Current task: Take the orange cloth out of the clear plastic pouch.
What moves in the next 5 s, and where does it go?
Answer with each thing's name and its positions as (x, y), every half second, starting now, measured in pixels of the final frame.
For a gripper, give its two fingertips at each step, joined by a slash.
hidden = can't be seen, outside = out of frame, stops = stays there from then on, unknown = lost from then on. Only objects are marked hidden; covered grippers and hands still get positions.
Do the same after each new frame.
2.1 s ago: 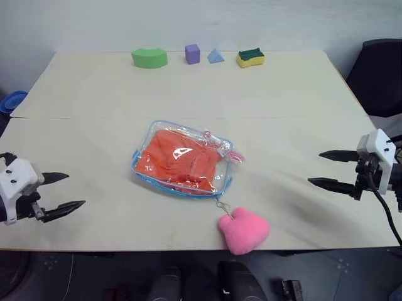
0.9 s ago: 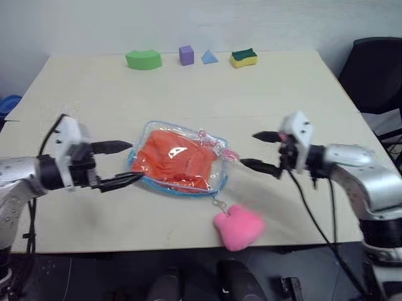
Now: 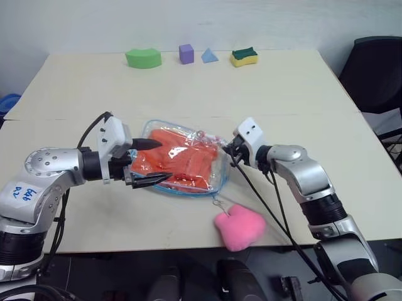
clear plastic pouch with blue trim: (180, 159) (180, 159) (180, 159) (181, 159) (187, 159) (190, 159) stops
orange cloth: (177, 161) (177, 161) (177, 161) (178, 161) (184, 161) (187, 161) stops
pink plush keychain: (241, 228) (241, 228) (241, 228) (241, 227) (241, 222) (241, 219) (241, 219) (242, 217) (241, 213) (228, 205) (227, 206)
small pink trinket in clear wrapper: (218, 147) (310, 149) (317, 150) (321, 152) stops
left gripper: (162, 144)/(173, 174) (192, 145)/(199, 178) (165, 151)/(168, 182) (140, 161)/(139, 189) (156, 176)/(155, 188) (162, 181)/(163, 189) (195, 187)/(195, 205) (223, 201)/(222, 214) (225, 208)/(225, 213) (212, 201)/(213, 206) (212, 204)/(212, 209)
right gripper: (222, 147)/(224, 150) (315, 152)/(315, 157) (300, 157)/(298, 177) (282, 159)/(280, 194) (275, 173)/(273, 207) (271, 180)/(269, 214) (274, 177)/(272, 211) (263, 169)/(262, 202) (244, 160)/(244, 190) (231, 162)/(234, 181) (231, 169)/(232, 172)

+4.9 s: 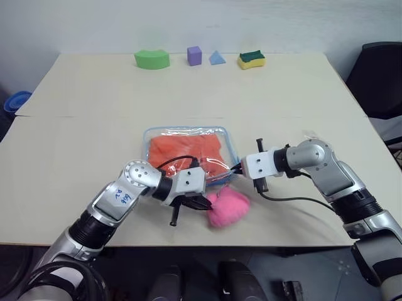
clear plastic pouch with blue trim: (190, 159) (191, 159) (193, 159) (192, 160) (202, 154) (206, 152) stops
orange cloth: (187, 161) (188, 161) (189, 161) (189, 161) (199, 155) (203, 154) stops
pink plush keychain: (227, 206) (226, 206) (224, 205) (219, 205) (142, 201) (148, 198) (149, 198) (150, 196) (151, 196) (121, 186) (124, 190)
left gripper: (212, 204)/(212, 209) (210, 203)/(211, 207) (208, 201)/(209, 206) (203, 200)/(203, 205) (129, 196)/(128, 201) (114, 187)/(116, 191) (134, 176)/(139, 195) (144, 184)/(145, 206) (142, 191)/(145, 200) (108, 181)/(115, 190) (111, 177)/(117, 195)
right gripper: (231, 169)/(232, 172) (233, 169)/(234, 172) (236, 168)/(237, 172) (238, 167)/(239, 171) (250, 160)/(251, 163) (254, 154)/(256, 164) (253, 157)/(255, 172) (251, 158)/(252, 171) (247, 164)/(248, 166) (250, 162)/(251, 165) (254, 153)/(254, 176)

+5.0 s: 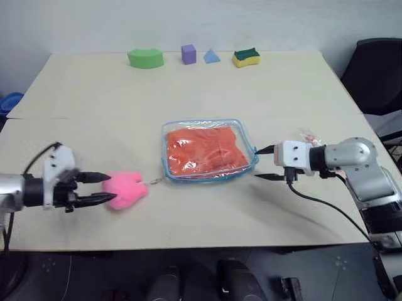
clear plastic pouch with blue trim: (209, 150) (211, 151) (214, 148) (219, 148) (218, 148) (214, 147) (206, 145) (198, 143) (195, 140) (191, 139) (198, 132)
orange cloth: (205, 152) (208, 152) (212, 150) (217, 149) (216, 149) (212, 148) (205, 145) (197, 142) (195, 140) (192, 139) (206, 143)
pink plush keychain: (124, 190) (127, 190) (133, 187) (147, 182) (148, 182) (149, 183) (151, 183) (154, 183) (155, 182) (153, 183) (155, 180)
left gripper: (111, 177)/(117, 195) (178, 166)/(176, 186) (194, 168)/(193, 172) (200, 155)/(202, 159) (201, 156)/(203, 160) (201, 158)/(203, 161) (197, 161)/(200, 164) (194, 164)/(197, 167) (191, 160)/(195, 163) (190, 161)/(195, 164) (182, 131)/(186, 134)
right gripper: (254, 153)/(254, 176) (244, 173)/(241, 196) (246, 179)/(241, 200) (238, 174)/(234, 190) (225, 165)/(223, 178) (216, 167)/(217, 176) (208, 163)/(208, 171) (199, 159)/(199, 166) (196, 159)/(196, 165) (190, 159)/(190, 163) (210, 159)/(210, 162)

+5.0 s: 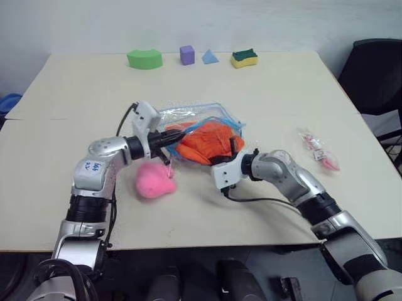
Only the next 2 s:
clear plastic pouch with blue trim: (198, 132) (194, 133) (177, 145) (174, 154) (181, 157)
orange cloth: (206, 143) (240, 173) (278, 171) (267, 155) (251, 149)
pink plush keychain: (155, 180) (154, 183) (138, 194) (136, 208) (139, 211)
left gripper: (182, 131)/(186, 134) (171, 149)/(174, 151) (150, 167)/(152, 169) (155, 182)/(157, 185) (161, 184)/(163, 189)
right gripper: (210, 159)/(210, 162) (256, 184)/(257, 186) (293, 184)/(294, 188) (276, 170)/(276, 174) (256, 167)/(255, 171)

